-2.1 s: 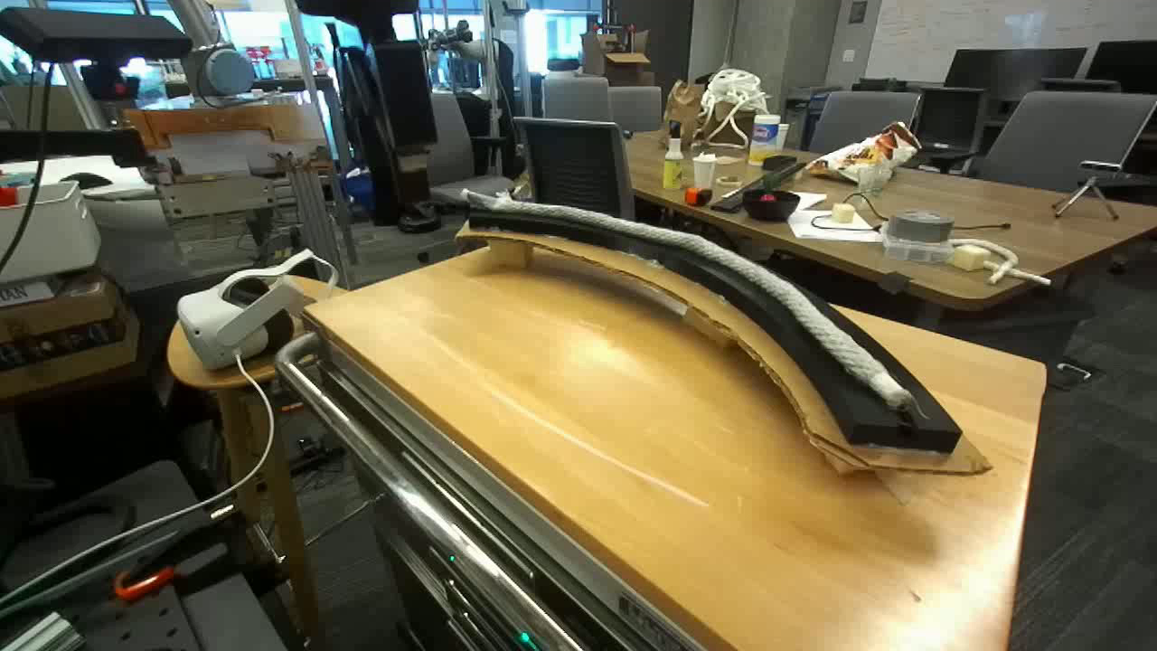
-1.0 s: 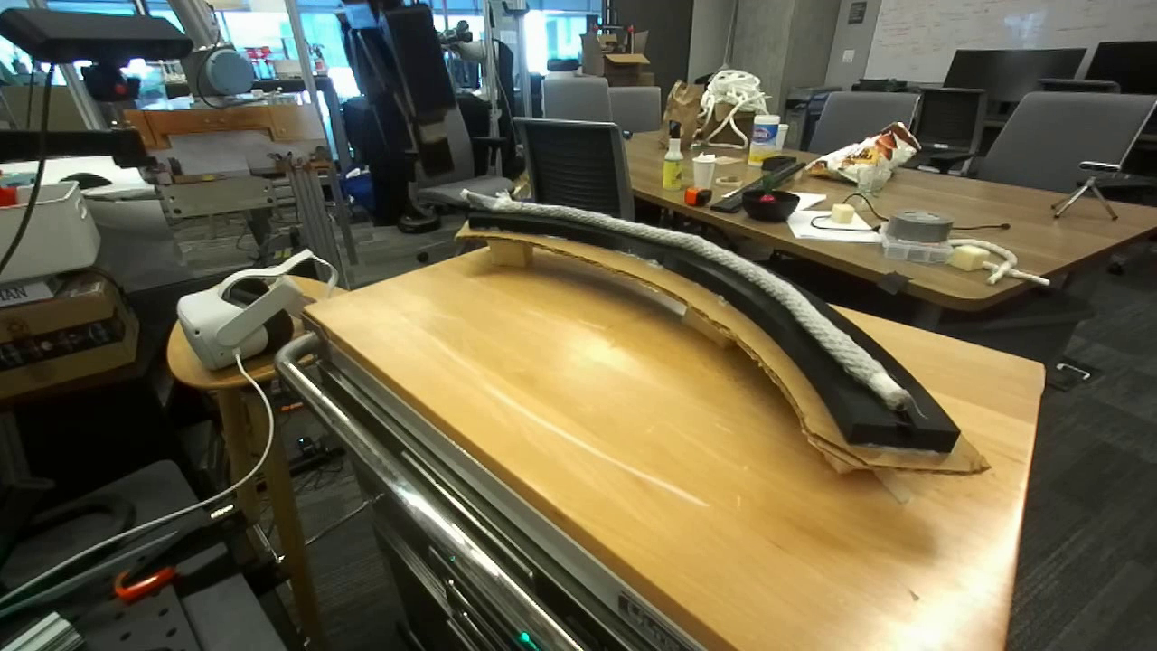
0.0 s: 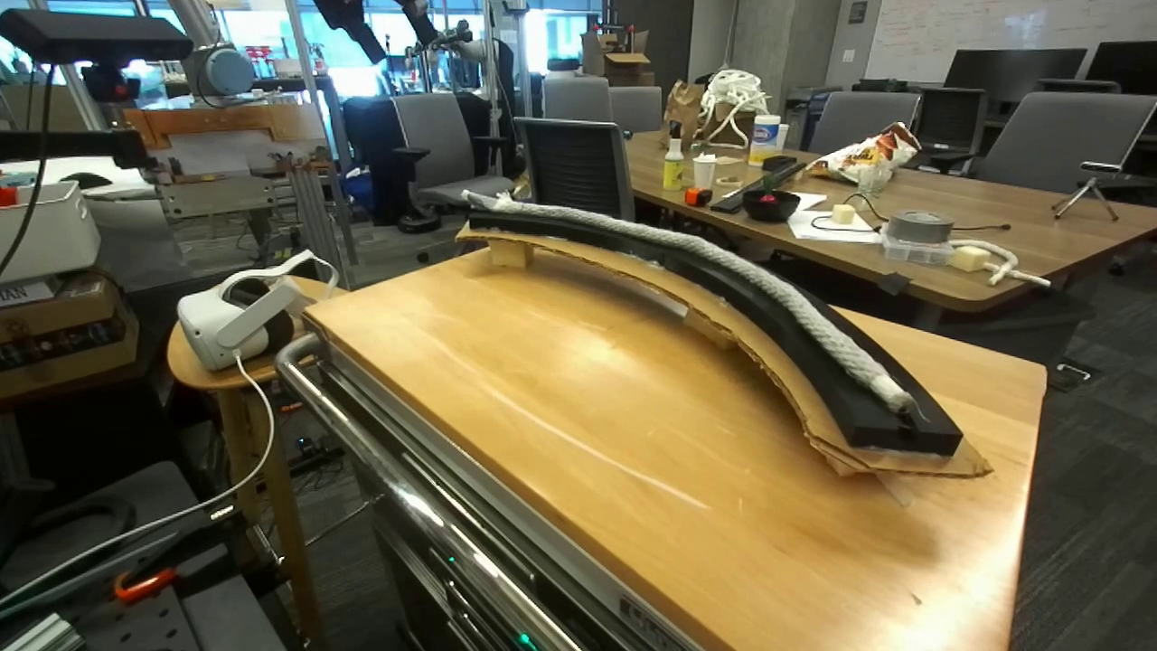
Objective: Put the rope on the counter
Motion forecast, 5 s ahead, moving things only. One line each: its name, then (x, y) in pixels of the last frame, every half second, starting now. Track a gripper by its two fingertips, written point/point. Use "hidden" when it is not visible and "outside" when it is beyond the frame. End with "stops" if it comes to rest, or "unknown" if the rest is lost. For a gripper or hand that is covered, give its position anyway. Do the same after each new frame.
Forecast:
gripper: (431, 39)/(384, 58) outside (444, 2)/(376, 14) outside outside/(395, 5) outside/(412, 21) outside/(423, 16) (497, 3)/(435, 22) (489, 15)/(435, 31) (510, 60)/(463, 73) (522, 122)/(478, 137)

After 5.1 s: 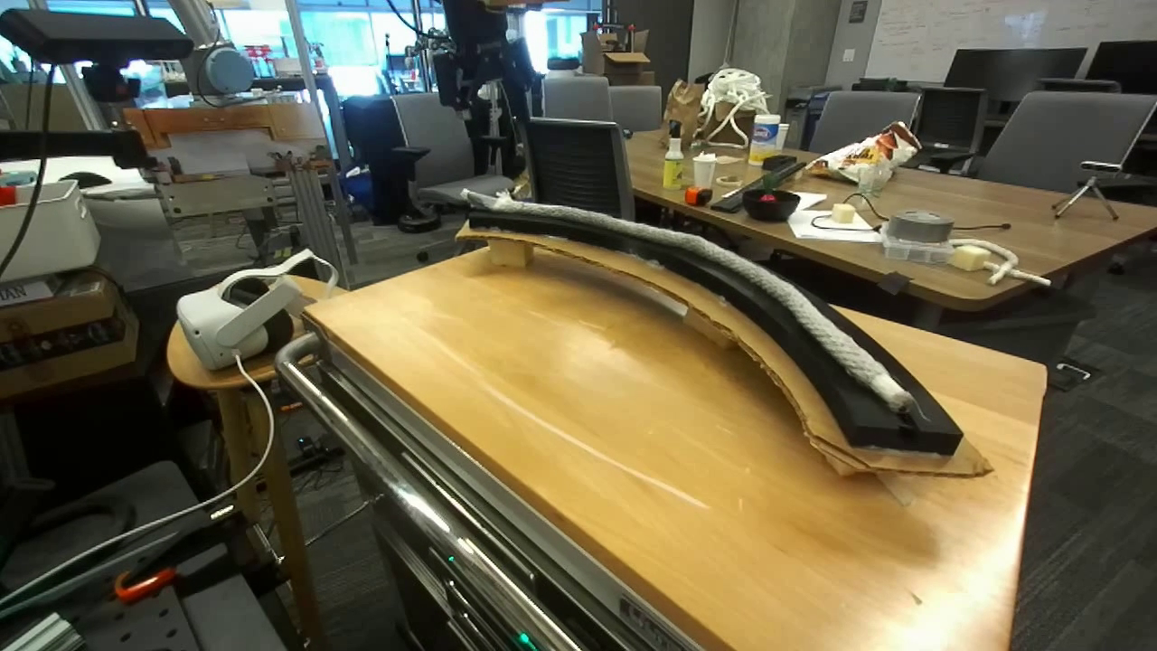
white rope: (696, 246) (696, 246) (696, 246) (696, 246) (691, 243) (675, 239) (666, 239) stops
gripper: (523, 122)/(479, 138) (521, 139)/(477, 153) (499, 203)/(465, 212) (482, 203)/(472, 205) (475, 198)/(473, 199) (426, 181)/(423, 181) (438, 253)/(435, 253) (462, 259)/(432, 256) (459, 175)/(386, 184) (467, 170)/(391, 187) (588, 178)/(496, 203)

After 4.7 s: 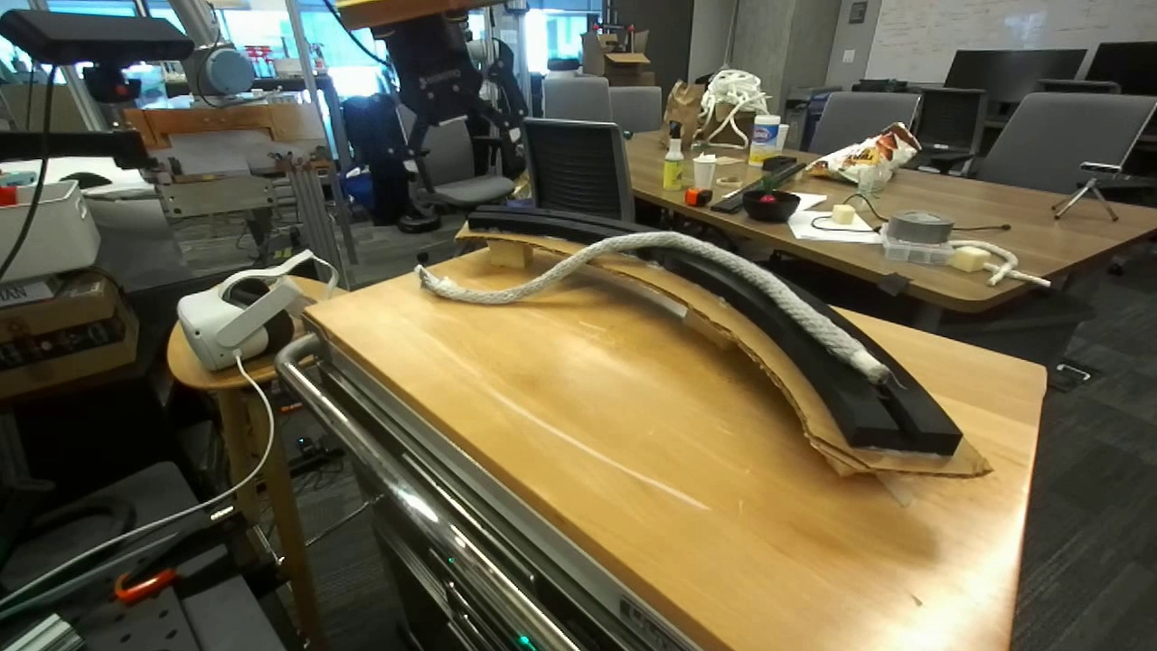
white rope: (662, 239) (662, 239) (662, 239) (662, 239) (662, 239) (662, 239) (662, 239) (664, 239) (661, 239) (644, 240) (613, 289)
gripper: (512, 167)/(436, 192) (605, 213)/(504, 229) (598, 217)/(492, 234) (596, 205)/(488, 217) (741, 216)/(630, 249) (873, 295)/(745, 323) (898, 305)/(783, 330) (903, 332)/(809, 350) (854, 342)/(831, 346) (820, 337)/(807, 339) (767, 305)/(750, 308)

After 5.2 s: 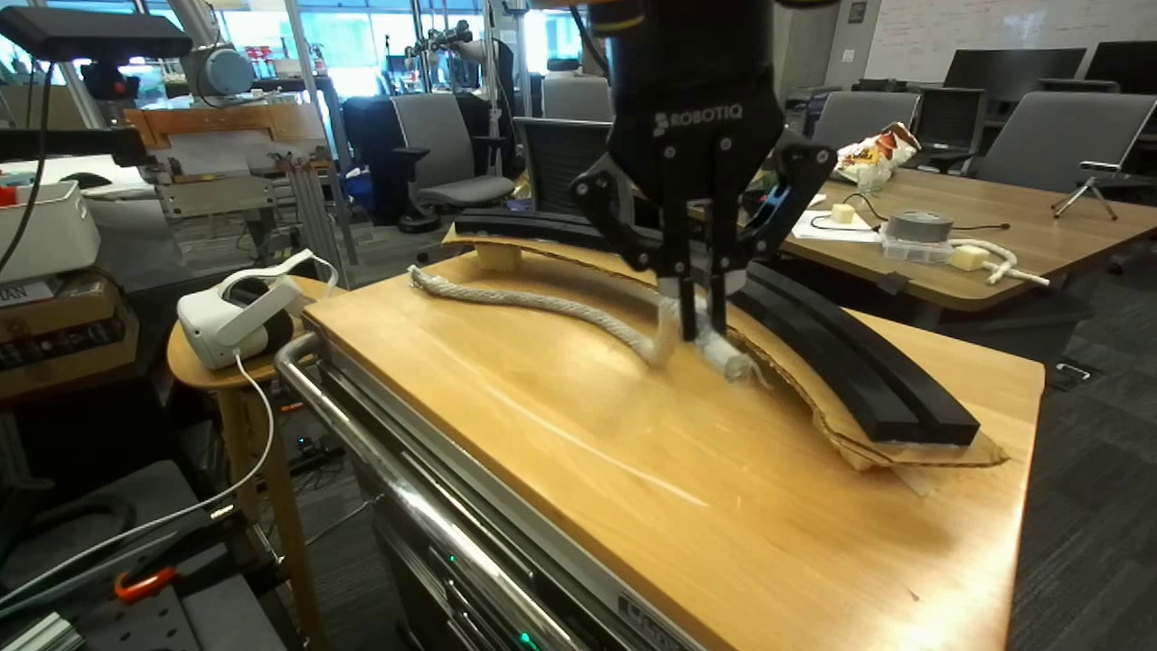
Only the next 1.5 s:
gripper: (715, 337)/(697, 339) (615, 369)/(600, 369) (623, 361)/(570, 362) (637, 170)/(480, 194)

